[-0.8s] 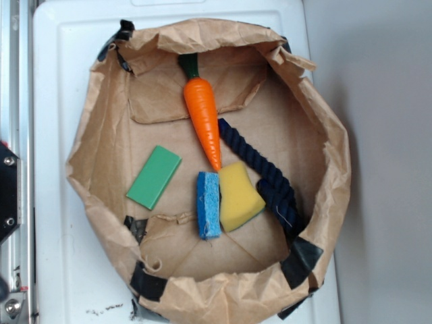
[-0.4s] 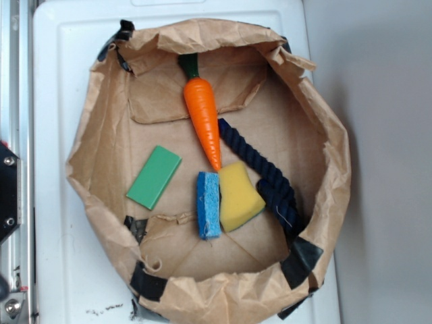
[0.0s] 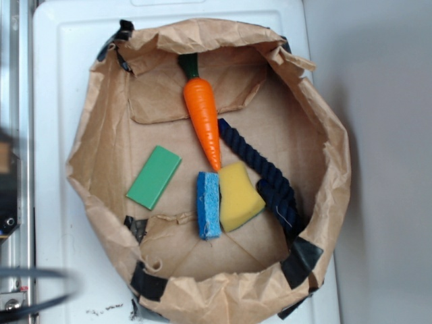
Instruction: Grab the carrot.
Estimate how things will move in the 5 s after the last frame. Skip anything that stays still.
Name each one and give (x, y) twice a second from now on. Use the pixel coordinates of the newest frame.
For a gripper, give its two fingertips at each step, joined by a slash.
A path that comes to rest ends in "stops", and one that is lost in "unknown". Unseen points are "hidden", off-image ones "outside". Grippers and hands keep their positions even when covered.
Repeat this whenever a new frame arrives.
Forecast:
black robot gripper: outside (26, 260)/(10, 155) (60, 253)/(33, 155) (174, 247)/(120, 153) (224, 211)/(146, 130) (242, 175)/(147, 108) (250, 151)/(144, 109) (246, 137)/(159, 109) (249, 126)/(168, 103) (236, 120)/(153, 92) (220, 110)/(137, 85)

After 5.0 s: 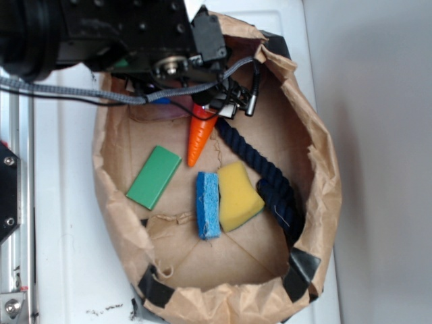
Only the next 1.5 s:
orange toy carrot: (206, 109) (206, 109) (205, 110) (210, 117)
black robot gripper: (220, 110)/(137, 85) (234, 130)/(159, 103) (231, 131)/(178, 110) (238, 137)/(177, 108)

